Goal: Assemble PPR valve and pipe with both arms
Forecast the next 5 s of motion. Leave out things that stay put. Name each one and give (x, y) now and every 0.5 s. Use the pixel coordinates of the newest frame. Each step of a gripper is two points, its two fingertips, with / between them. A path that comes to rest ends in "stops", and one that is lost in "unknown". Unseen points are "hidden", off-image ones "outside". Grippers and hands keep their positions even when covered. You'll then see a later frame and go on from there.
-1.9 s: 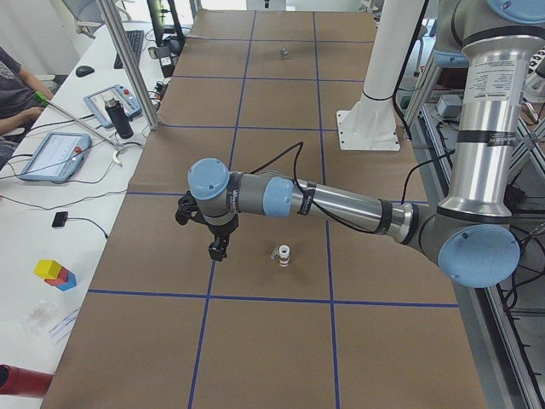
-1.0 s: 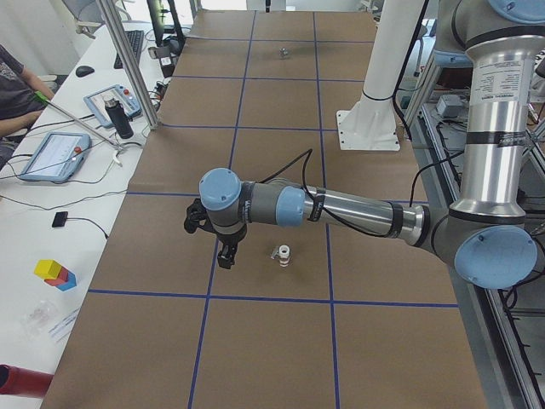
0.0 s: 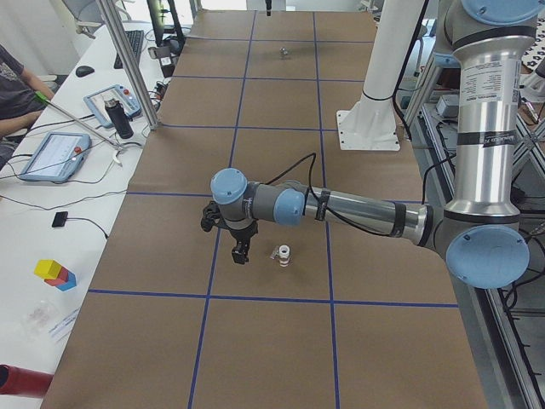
white PPR valve: (282, 255) (282, 255) (282, 255) (282, 255) (278, 246) (267, 225) (257, 204) (259, 157) (262, 122) stops
robot's left gripper: (246, 260)/(255, 234) (268, 269)/(275, 245) (279, 265)/(285, 241) (281, 265)/(287, 243) (281, 255)/(284, 245) (279, 250)/(282, 241) (257, 207)/(259, 198) (257, 141)/(257, 134) (262, 114)/(262, 108) stops

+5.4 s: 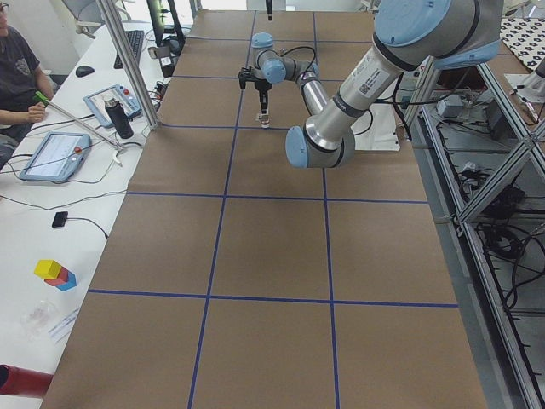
robot's right gripper: (271, 21)/(270, 14) (271, 22)/(270, 15) (271, 23)/(270, 16) (271, 23)/(270, 16) (271, 23)/(270, 16) (271, 23)/(270, 16) (271, 25)/(270, 18) (273, 37)/(272, 30) (281, 48)/(280, 41) (286, 51)/(284, 44) (285, 54)/(282, 47)

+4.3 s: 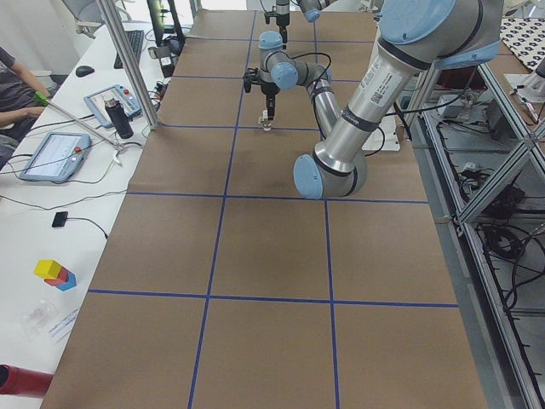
robot's left gripper: (271, 120)/(271, 109) (271, 120)/(271, 109) (271, 120)/(271, 109) (271, 120)/(271, 109) (270, 119)/(270, 108) (266, 133)/(269, 122) (261, 157)/(266, 142) (259, 175)/(266, 159) stops
robot's right gripper: (285, 50)/(283, 43) (285, 52)/(283, 46) (285, 55)/(282, 48) (284, 54)/(283, 51) (281, 52)/(280, 50) (264, 64)/(264, 62) (260, 87)/(262, 85) (260, 98)/(263, 96) (265, 104)/(269, 102) stops

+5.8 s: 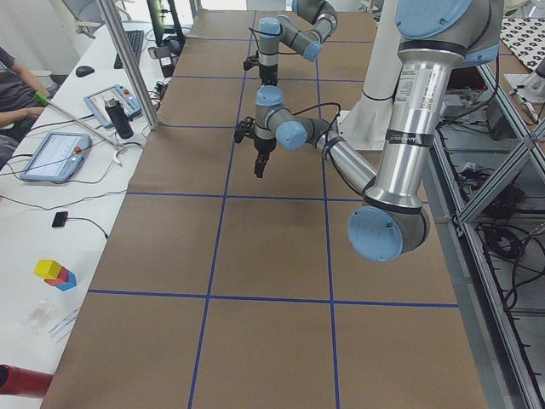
robot's left gripper: (259, 177)/(266, 161) (259, 177)/(266, 161) (259, 177)/(266, 161) (259, 177)/(266, 161) (259, 177)/(266, 161) (259, 178)/(266, 161) (260, 177)/(266, 161) (259, 177)/(266, 161) (257, 179)/(263, 161) (249, 202)/(258, 183) (239, 229)/(252, 208)
robot's right gripper: (268, 107)/(270, 105) (268, 108)/(270, 105) (268, 108)/(271, 106) (269, 110)/(271, 107) (268, 110)/(271, 107) (268, 110)/(271, 107) (267, 111)/(272, 105) (265, 109)/(273, 101) (265, 92)/(273, 84) (265, 68)/(270, 60) (266, 36)/(267, 28)

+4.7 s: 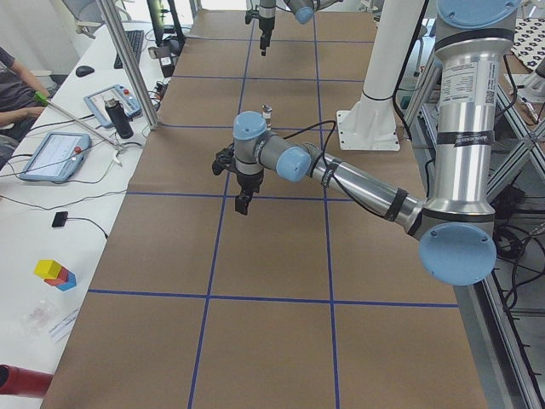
robot's left gripper: (244, 213)/(256, 193) (238, 235)/(250, 214) (244, 250)/(255, 226) (251, 258)/(260, 233) (245, 258)/(253, 232) (241, 256)/(251, 230) (241, 254)/(250, 228) (241, 253)/(250, 226) (240, 251)/(250, 225) stops
robot's right gripper: (265, 56)/(268, 48) (268, 25)/(269, 18) (271, 13)/(271, 8) (269, 13)/(269, 8) (266, 13)/(266, 7) stops

